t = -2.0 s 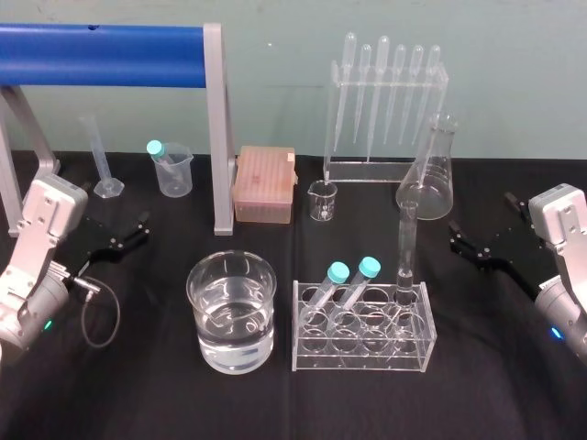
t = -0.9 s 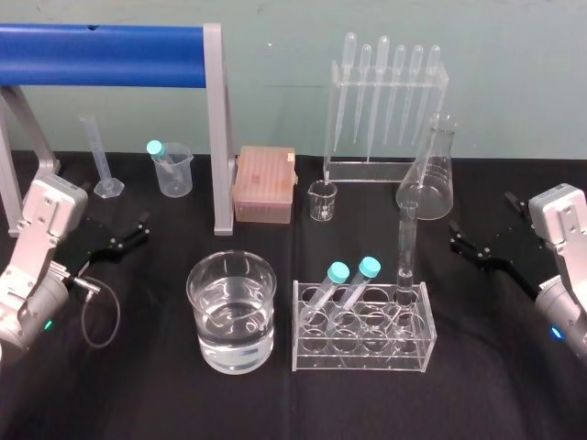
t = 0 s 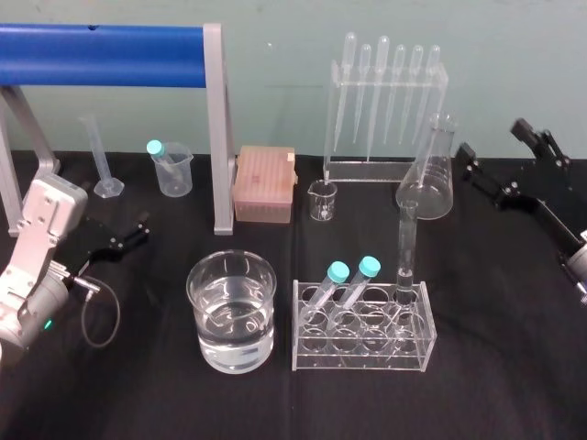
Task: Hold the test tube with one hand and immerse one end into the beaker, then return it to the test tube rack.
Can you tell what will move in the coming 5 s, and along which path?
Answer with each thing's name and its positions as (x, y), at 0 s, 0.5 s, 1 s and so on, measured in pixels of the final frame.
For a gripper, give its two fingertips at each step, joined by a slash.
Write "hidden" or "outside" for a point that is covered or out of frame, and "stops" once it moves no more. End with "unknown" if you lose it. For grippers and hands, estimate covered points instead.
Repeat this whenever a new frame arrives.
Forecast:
glass test tube: (405, 266) (405, 266) (405, 266) (405, 266) (405, 266) (405, 266) (405, 266) (405, 266) (408, 259) (411, 249) (414, 234)
robot's right gripper: (461, 145)/(513, 123) (412, 185)/(451, 149) (397, 212)/(433, 179) (379, 229)/(413, 196) (373, 234)/(407, 202) (375, 233)/(409, 201) (375, 233)/(409, 201) (379, 227)/(403, 204) (389, 220)/(398, 212) (389, 220)/(398, 212) (392, 200)/(400, 192)

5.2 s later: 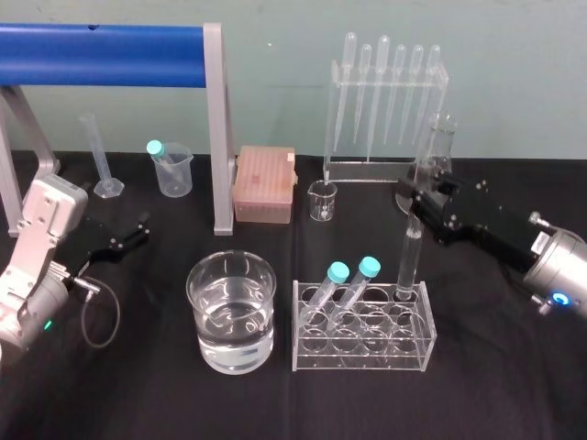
glass test tube: (415, 228) (405, 192) (392, 188) (392, 188) (393, 188) (393, 188) (390, 186) (368, 175) (312, 176) (261, 189) (236, 223)
robot's right gripper: (398, 178)/(407, 169) (393, 131)/(402, 122) (377, 143)/(386, 134) (378, 142)/(387, 133) (378, 142)/(387, 133) (378, 142)/(387, 133) (378, 142)/(387, 133) (353, 128)/(361, 118) (283, 124)/(288, 110) (233, 147)/(235, 131) (206, 185)/(208, 171)

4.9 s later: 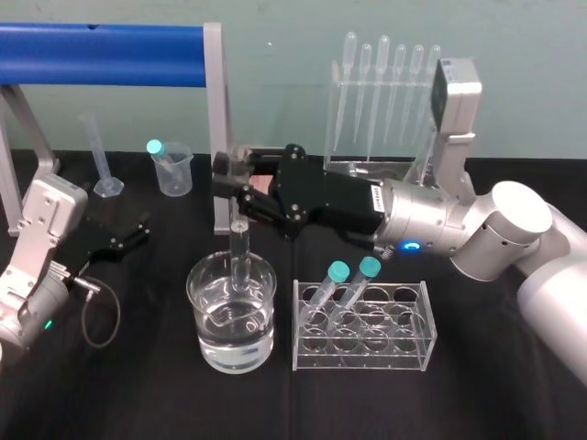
glass test tube: (239, 218) (225, 240) (224, 246) (223, 252) (223, 258) stops
robot's right gripper: (209, 180)/(211, 165) (192, 203)/(194, 190) (183, 209)/(185, 196) (184, 222)/(187, 209) (188, 229)/(190, 216) stops

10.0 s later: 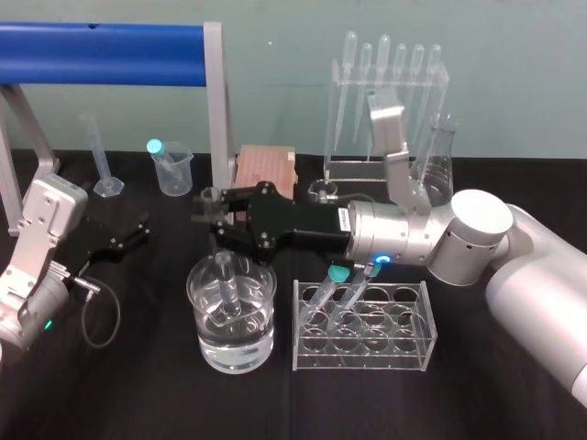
glass test tube: (222, 253) (254, 181) (345, 179) (437, 176) (442, 200) (427, 226) (418, 232) (409, 241) (402, 258) (402, 262) (401, 265)
robot's right gripper: (188, 220)/(190, 207) (231, 136)/(234, 121) (371, 65)/(378, 51) (436, 114)/(445, 103) (422, 162)/(430, 153) (408, 180)/(415, 171) (401, 187)/(408, 178) (392, 199)/(399, 191) (381, 217)/(388, 209) (381, 219)/(387, 210) (377, 220)/(388, 206)

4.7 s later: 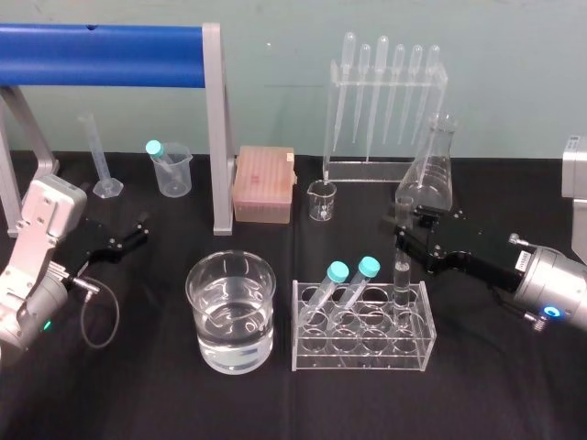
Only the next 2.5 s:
robot's right gripper: (381, 218)/(387, 210) (374, 223)/(390, 202) (370, 230)/(396, 197) (391, 138)/(428, 96) (435, 168)/(479, 151) (426, 212)/(468, 201)

